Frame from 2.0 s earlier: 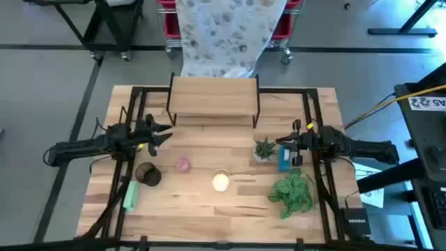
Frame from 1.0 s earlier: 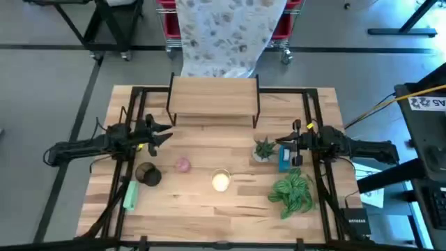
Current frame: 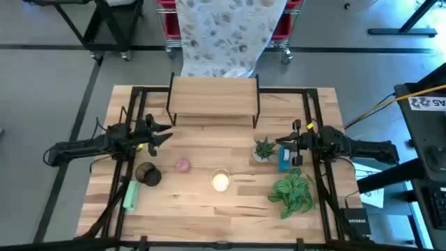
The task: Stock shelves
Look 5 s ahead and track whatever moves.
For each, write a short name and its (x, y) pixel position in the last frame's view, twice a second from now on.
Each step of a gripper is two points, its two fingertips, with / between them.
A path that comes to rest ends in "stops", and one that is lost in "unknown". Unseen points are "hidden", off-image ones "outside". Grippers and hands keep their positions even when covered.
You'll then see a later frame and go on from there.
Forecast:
right gripper: (275, 139)/(275, 142) (275, 139)/(275, 142) (279, 136)/(279, 138) (260, 134)/(260, 141) (244, 148)/(246, 160) (229, 166)/(235, 182) (221, 172)/(228, 191) (219, 171)/(226, 190) (218, 171)/(223, 189) stops

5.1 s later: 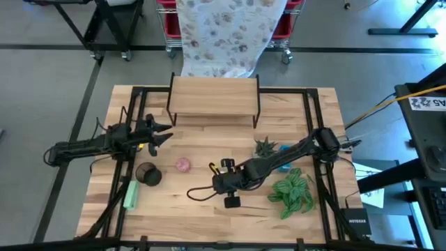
right gripper: (219, 173)/(222, 188) (216, 155)/(218, 170) (214, 138)/(214, 152) (212, 120)/(210, 135) (212, 118)/(211, 132) (213, 116)/(211, 130) (213, 114)/(212, 128) (216, 116)/(212, 129) (218, 118)/(212, 130) (220, 120)/(213, 131) (222, 120)/(213, 130)

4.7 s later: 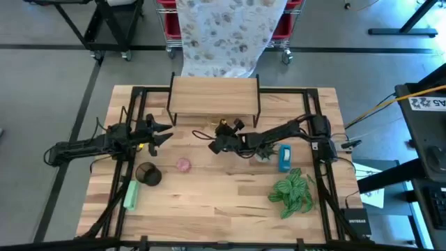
right gripper: (221, 119)/(213, 129) (222, 121)/(214, 131) (221, 119)/(210, 130) (222, 118)/(211, 128) (223, 120)/(210, 129) (217, 134)/(203, 146) (202, 159)/(195, 174) (192, 161)/(185, 177) (189, 154)/(181, 170) (187, 153)/(179, 169) (185, 151)/(179, 167)

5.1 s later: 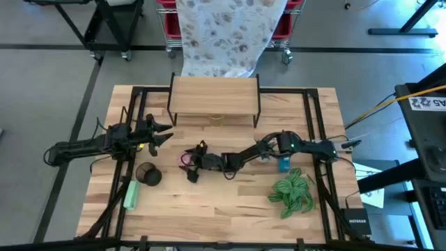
small pink jar: (185, 160) (185, 159) (187, 152) (194, 123) (204, 101) (212, 92) (214, 97) (215, 101) stops
right gripper: (185, 151)/(178, 167) (184, 152)/(178, 166) (185, 145)/(179, 160) (194, 115)/(187, 132) (205, 93)/(197, 108) (213, 85)/(204, 99) (217, 89)/(206, 103) (217, 92)/(206, 106) (217, 92)/(206, 106) (216, 91)/(206, 106) (219, 108)/(209, 128)

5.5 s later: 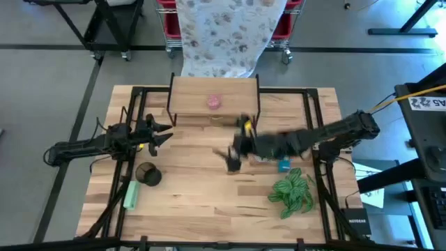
succulent in white pot: (263, 151) (263, 151) (263, 151) (263, 151) (263, 151) (263, 151) (263, 151) (261, 152) (247, 155) (233, 158) (222, 161)
left gripper: (173, 126)/(173, 133) (173, 126)/(173, 133) (174, 127)/(174, 133) (172, 133)/(171, 140) (185, 139)/(184, 147) (222, 156)/(220, 165) (234, 154)/(234, 164) (233, 152)/(233, 162) (223, 155)/(222, 165) (215, 157)/(215, 168) (214, 157)/(213, 170)
right gripper: (222, 125)/(213, 150) (219, 172)/(214, 198) (237, 167)/(230, 190) (261, 158)/(256, 174) (270, 144)/(266, 163) (265, 137)/(265, 156) (267, 128)/(268, 148) (258, 141)/(261, 160) (244, 146)/(247, 163) (232, 151)/(233, 167) (222, 154)/(223, 170)

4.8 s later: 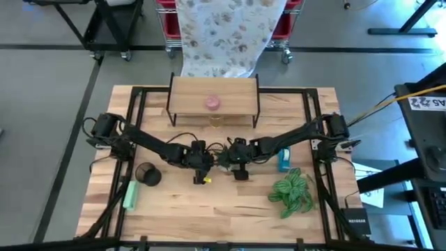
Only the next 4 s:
succulent in white pot: (225, 161) (219, 162) (219, 162) (218, 164) (217, 166) (216, 167) (215, 167) (213, 165) (204, 159)
left gripper: (213, 157)/(213, 169) (214, 157)/(213, 172) (215, 158)/(213, 172) (216, 160)/(214, 174) (214, 161)/(212, 175) (213, 161)/(211, 175) (213, 161)/(211, 175) (210, 160)/(208, 174) (203, 156)/(201, 169)
right gripper: (224, 154)/(226, 170) (219, 155)/(220, 171) (219, 155)/(220, 171) (219, 157)/(220, 173) (217, 159)/(219, 175) (217, 160)/(218, 176) (216, 160)/(217, 176) (214, 159)/(215, 175) (209, 152)/(210, 170)

